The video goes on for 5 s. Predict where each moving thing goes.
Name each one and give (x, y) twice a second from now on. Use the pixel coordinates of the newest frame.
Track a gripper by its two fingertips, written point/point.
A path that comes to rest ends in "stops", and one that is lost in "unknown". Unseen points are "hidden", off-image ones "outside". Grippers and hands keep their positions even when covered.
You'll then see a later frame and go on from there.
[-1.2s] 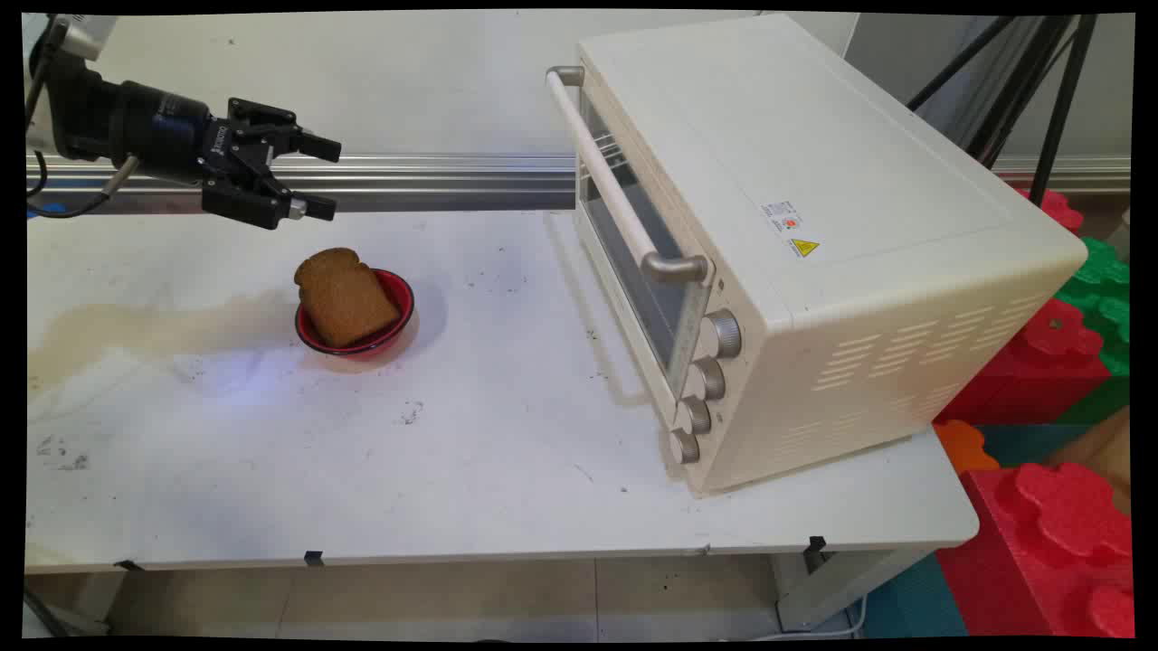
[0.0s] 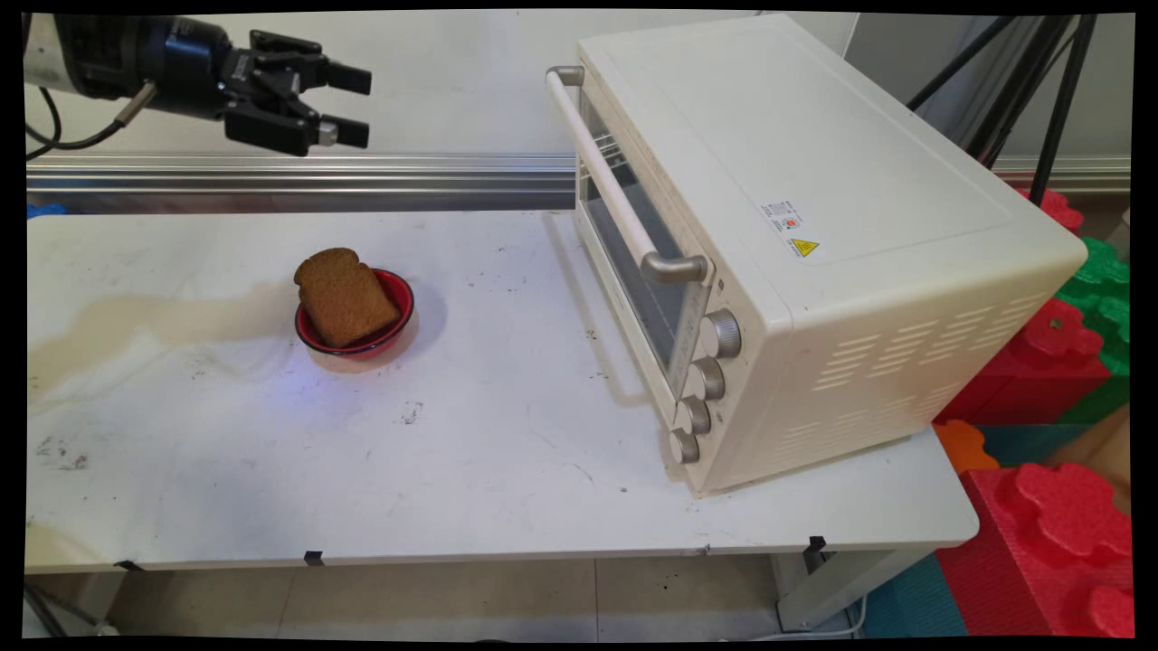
black robot gripper: (369, 83)/(367, 136) (421, 79)/(424, 129) (472, 74)/(481, 123) (515, 88)/(530, 138) (547, 94)/(564, 141) (566, 93)/(585, 138) (586, 102)/(598, 127) (597, 119)/(603, 126) (603, 130)/(609, 137) (603, 138)/(608, 145) (590, 148)/(595, 155)

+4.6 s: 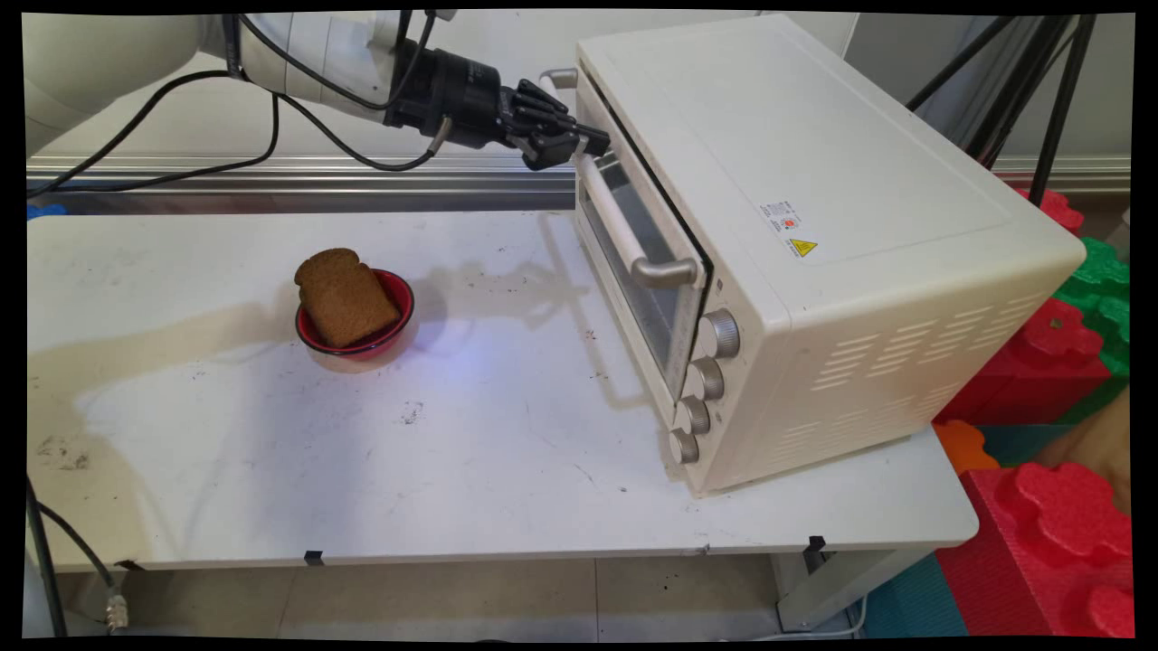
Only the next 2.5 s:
toaster oven glass door: (626, 237) (614, 243) (600, 251) (584, 260) (565, 271) (554, 277)
black robot gripper: (603, 139)/(608, 146) (587, 150)/(591, 157) (564, 167)/(567, 174) (537, 189)/(541, 196) (510, 212)/(514, 219) (496, 222)/(499, 230)

